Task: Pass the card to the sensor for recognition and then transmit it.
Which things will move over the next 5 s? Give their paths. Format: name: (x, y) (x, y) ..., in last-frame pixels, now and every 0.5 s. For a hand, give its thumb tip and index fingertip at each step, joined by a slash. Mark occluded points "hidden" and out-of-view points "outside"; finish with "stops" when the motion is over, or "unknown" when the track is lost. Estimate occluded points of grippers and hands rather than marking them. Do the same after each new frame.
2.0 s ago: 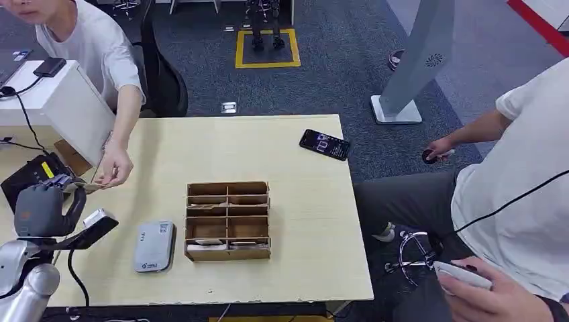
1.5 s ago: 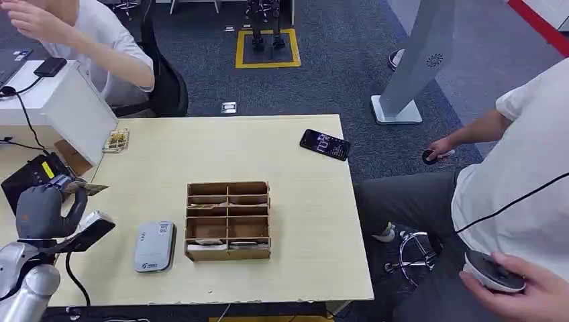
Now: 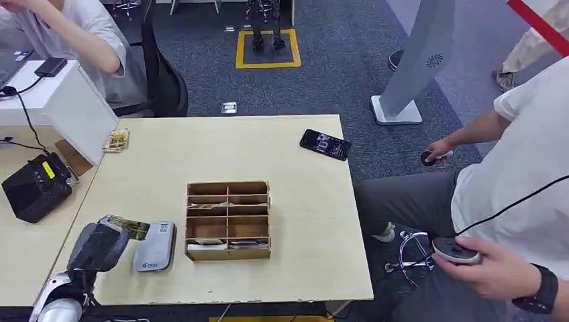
gold card: (127, 228) (139, 224) (145, 222) (143, 222) (140, 222) (142, 227) (146, 230) (149, 229) (109, 191) (84, 166) (82, 154)
white and black controller: (457, 252) (446, 266) (437, 276) (433, 278) (428, 281) (423, 278) (424, 278) (446, 282) (450, 276) (409, 245) (405, 236)
robot hand: (125, 233)/(117, 223) (133, 229)/(126, 218) (137, 226)/(130, 216) (135, 228)/(129, 217) (133, 229)/(128, 218) (141, 233)/(136, 223) (149, 236)/(144, 226) (142, 232)/(136, 223) (108, 196)/(91, 189) (82, 170)/(64, 164) (76, 162)/(54, 149)
human hand on the left: (4, 5)/(0, 2) outside outside outside (108, 136)/(116, 142) (109, 138)/(118, 143) (113, 135)/(120, 142) (115, 136)/(123, 142) (126, 133)/(131, 139) (98, 142)/(106, 149) (101, 146)/(104, 152)
human hand with watch on the right: (457, 239)/(433, 256) (445, 254)/(424, 272) (436, 264)/(417, 283) (431, 268)/(413, 287) (425, 272)/(410, 291) (420, 271)/(405, 288) (422, 270)/(404, 287) (446, 268)/(420, 286) (445, 260)/(423, 280) (400, 231)/(385, 250) (396, 218)/(378, 235)

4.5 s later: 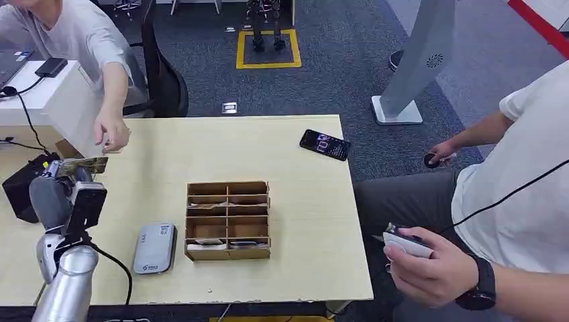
gold card: (84, 166) (82, 154) (106, 147) (115, 141) hidden hidden hidden hidden (115, 139) stops
white and black controller: (409, 245) (405, 236) (437, 225) (524, 166) (513, 172) (486, 185) (469, 195) (461, 202) (457, 205) (458, 202) (448, 198)
robot hand: (82, 170)/(64, 164) (76, 162)/(54, 149) (78, 166)/(43, 128) (98, 176)/(60, 133) (194, 227)/(185, 170) (213, 238)/(212, 183) (209, 237)/(212, 188) (203, 235)/(210, 191) (201, 232)/(203, 189) (197, 226)/(194, 181) (200, 227)/(197, 181)
human hand on the left: (98, 142)/(106, 149) (101, 146)/(104, 152) (123, 145)/(122, 150) (119, 145)/(120, 150) (104, 149)/(105, 156) (102, 146)/(103, 152) (104, 142)/(104, 149) (108, 139)/(106, 146) (114, 134)/(116, 142) (104, 132)/(116, 143) (105, 132)/(116, 143)
human hand with watch on the right: (400, 231)/(385, 250) (396, 218)/(378, 235) (431, 207)/(408, 223) (531, 159)/(497, 154) (518, 164)/(489, 161) (492, 179)/(465, 176) (475, 190)/(448, 188) (467, 197)/(441, 196) (463, 201)/(436, 201) (464, 198)/(437, 198) (455, 194)/(428, 194)

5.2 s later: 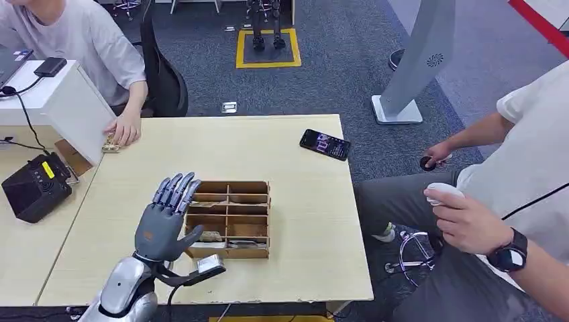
white and black controller: (445, 197) (442, 196) (447, 188) (448, 185) (449, 183) (450, 181) (454, 179) stops
robot hand: (201, 228)/(198, 181) (204, 226)/(202, 180) (204, 223)/(201, 177) (206, 222)/(203, 176) (207, 221)/(204, 174) (208, 221)/(207, 174) (208, 224)/(210, 176) (208, 226)/(212, 178) (207, 227)/(212, 179) (207, 228)/(214, 180) (206, 220)/(212, 193)
human hand on the left: (105, 132)/(116, 142) (106, 132)/(116, 142) (108, 132)/(116, 142) (125, 136)/(132, 145) (142, 141)/(148, 148) (152, 144)/(157, 149) (151, 142)/(156, 148) stops
human hand with watch on the right: (452, 192)/(424, 192) (449, 191)/(422, 191) (454, 184)/(428, 183) (455, 182)/(428, 181) (455, 179)/(428, 178) (456, 177)/(429, 176) (459, 176)/(432, 175) (462, 175)/(435, 174) (464, 175)/(437, 173) (464, 177)/(438, 178) (464, 178)/(439, 180)

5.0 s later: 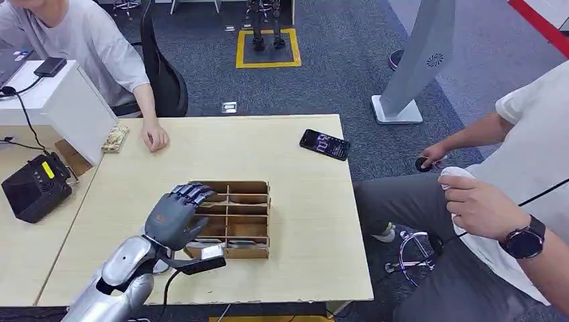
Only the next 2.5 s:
yellow patterned card: (207, 205) (205, 205) hidden (127, 129) (89, 98) (114, 105)
white and black controller: (458, 180) (480, 169) (513, 152) hidden (394, 148) (385, 148)
robot hand: (206, 220)/(212, 193) (206, 207)/(208, 199) (185, 181)/(188, 174) (132, 125)/(135, 117) (93, 92)/(97, 85) (117, 98)/(118, 90)
human hand on the left: (148, 144)/(152, 150) (148, 144)/(152, 150) (149, 144)/(153, 150) (139, 140)/(144, 147) (117, 131)/(119, 141) (118, 126)/(116, 135)
human hand with watch on the right: (464, 178)/(439, 180) (486, 167)/(459, 169) (520, 151)/(490, 152) outside (402, 146)/(374, 149) (393, 146)/(365, 149)

